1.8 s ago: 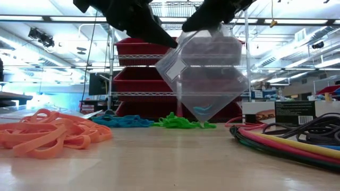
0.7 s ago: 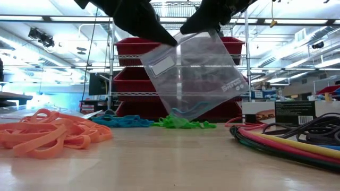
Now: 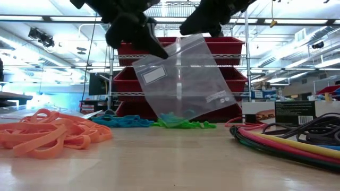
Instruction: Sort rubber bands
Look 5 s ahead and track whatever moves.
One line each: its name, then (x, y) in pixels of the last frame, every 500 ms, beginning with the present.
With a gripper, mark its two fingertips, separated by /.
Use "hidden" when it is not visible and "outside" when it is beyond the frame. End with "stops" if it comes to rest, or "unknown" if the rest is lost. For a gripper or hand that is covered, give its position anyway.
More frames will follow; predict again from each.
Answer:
clear zipper bag: (184, 80) (180, 81) (175, 75) (170, 74) (175, 81) (178, 79) (177, 81) (179, 79) (179, 78) stops
blue rubber band: (177, 117) (171, 117) (164, 108) (156, 115) (161, 119) (164, 117) (162, 117) (163, 116) (163, 114) stops
robot's left gripper: (167, 57)/(167, 57) (164, 59)/(164, 59) (168, 49)/(168, 49) (164, 53)/(164, 53) (163, 54)/(163, 54) (165, 52)/(165, 52) (165, 52)/(165, 52) (167, 50)/(167, 50) stops
robot's right gripper: (180, 29)/(180, 32) (182, 33)/(183, 39) (186, 55)/(187, 61) (179, 42)/(180, 48) (173, 24)/(174, 31) (180, 36)/(182, 43) (181, 41)/(182, 47) (177, 36)/(178, 42) (182, 41)/(183, 47) (183, 44)/(185, 49) (180, 39)/(181, 45)

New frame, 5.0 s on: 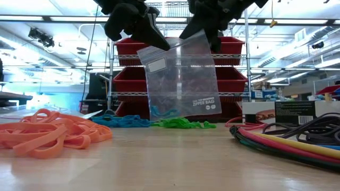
blue rubber band: (164, 112) (169, 111) (172, 111) (173, 113) (173, 115) (176, 114) (173, 117) stops
robot's left gripper: (168, 48)/(168, 48) (171, 46)/(171, 46) (170, 48)/(170, 48) (171, 47)/(171, 47) (165, 53)/(165, 53) (169, 49)/(169, 49) (166, 55)/(166, 55) (165, 57)/(165, 57) stops
robot's right gripper: (180, 39)/(181, 45) (176, 34)/(177, 39) (177, 34)/(178, 39) (187, 47)/(188, 51) (181, 39)/(182, 43) (184, 37)/(185, 43) (184, 35)/(185, 41) (184, 34)/(185, 41) (180, 30)/(181, 36) (187, 37)/(188, 43) (188, 38)/(189, 44)

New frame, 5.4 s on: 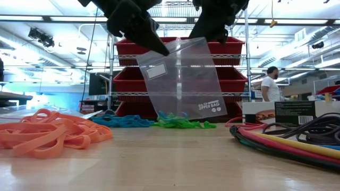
clear zipper bag: (182, 81) (185, 78) (189, 75) (192, 74) (191, 74) (189, 76) (187, 77) (178, 81) stops
blue rubber band: (173, 116) (176, 115) (181, 112) (184, 110) (183, 111) (180, 114) (178, 115) (170, 118) stops
robot's left gripper: (168, 53)/(168, 53) (170, 51)/(170, 51) (174, 46)/(174, 46) (171, 49)/(171, 49) (173, 48)/(173, 48) (172, 50)/(172, 50) (175, 46)/(175, 46) (166, 57)/(166, 57) (167, 55)/(167, 55) (162, 60)/(162, 60) (165, 57)/(165, 57)
robot's right gripper: (190, 41)/(191, 46) (185, 35)/(186, 40) (185, 35)/(186, 41) (191, 41)/(192, 46) (188, 36)/(189, 42) (190, 40)/(191, 45) (195, 49)/(196, 53) (182, 49)/(183, 51) (182, 41)/(183, 44) (177, 34)/(178, 38) (180, 39)/(181, 43)

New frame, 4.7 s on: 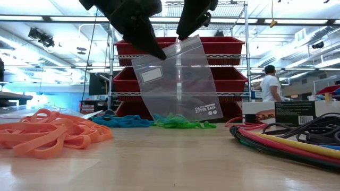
clear zipper bag: (177, 82) (178, 81) (179, 81) (179, 80) (178, 81) (177, 81) (176, 81) (175, 80) (170, 80) (162, 77) (156, 71)
blue rubber band: (168, 118) (170, 118) (171, 117) (172, 117) (172, 116) (172, 116) (170, 115) (169, 115) (160, 117) (151, 114) (145, 103)
robot's left gripper: (165, 58)/(165, 58) (165, 58)/(165, 58) (165, 57)/(165, 57) (168, 53)/(168, 53) (166, 54)/(166, 54) (166, 54)/(166, 54) (166, 51)/(166, 51) (167, 50)/(167, 50) (165, 46)/(165, 46) (163, 32)/(163, 32) (158, 25)/(158, 25)
robot's right gripper: (178, 35)/(179, 39) (180, 39)/(181, 43) (184, 42)/(185, 45) (187, 48)/(188, 51) (185, 55)/(186, 57) (182, 47)/(183, 50) (180, 45)/(180, 48) (183, 45)/(183, 48) (184, 44)/(184, 47) (187, 43)/(186, 45) (188, 37)/(186, 42)

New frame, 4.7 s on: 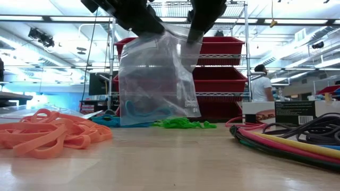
clear zipper bag: (159, 76) (155, 68) (151, 60) (151, 57) (171, 70) (195, 73) (189, 67) (178, 75) (158, 68) (162, 75) (165, 79)
blue rubber band: (148, 110) (142, 99) (136, 87) (136, 83) (160, 106) (178, 110) (161, 101) (148, 116) (130, 106) (149, 112) (161, 115)
robot's left gripper: (161, 29)/(161, 29) (157, 23)/(157, 23) (157, 6)/(157, 6) (161, 1)/(161, 1) (165, 34)/(164, 34) (169, 44)/(169, 44) (179, 14)/(178, 15) (180, 7)/(180, 7) (187, 24)/(187, 24) (178, 45)/(175, 44) (170, 55)/(168, 56)
robot's right gripper: (189, 43)/(188, 46) (186, 33)/(184, 38) (185, 27)/(182, 32) (186, 28)/(184, 30) (199, 41)/(199, 41) (215, 39)/(215, 39) (219, 49)/(219, 49) (213, 48)/(213, 48) (192, 45)/(192, 45) (187, 46)/(187, 46) (183, 45)/(183, 45)

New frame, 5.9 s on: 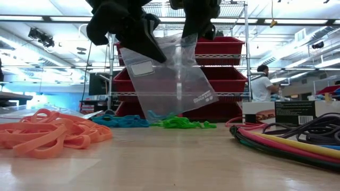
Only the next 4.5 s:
clear zipper bag: (168, 79) (164, 76) (160, 73) (161, 71) (163, 70) (162, 70) (164, 66) (164, 59) (166, 46) (166, 59)
blue rubber band: (163, 115) (147, 108) (131, 101) (139, 104) (151, 105) (152, 103) (157, 97) (159, 91) (160, 78) (154, 91)
robot's left gripper: (164, 60)/(164, 60) (167, 47)/(167, 47) (166, 42)/(166, 42) (164, 34)/(164, 34) (158, 41)/(158, 41) (160, 47)/(159, 47) (167, 40)/(166, 41) (160, 25)/(158, 24) (158, 1)/outside outside
robot's right gripper: (183, 47)/(183, 47) (184, 44)/(185, 50) (188, 51)/(189, 56) (179, 58)/(179, 58) (174, 57)/(174, 57) (164, 47)/(164, 47) (165, 46)/(165, 47) (167, 44)/(167, 44) (174, 36)/(174, 36) (175, 49)/(175, 49)

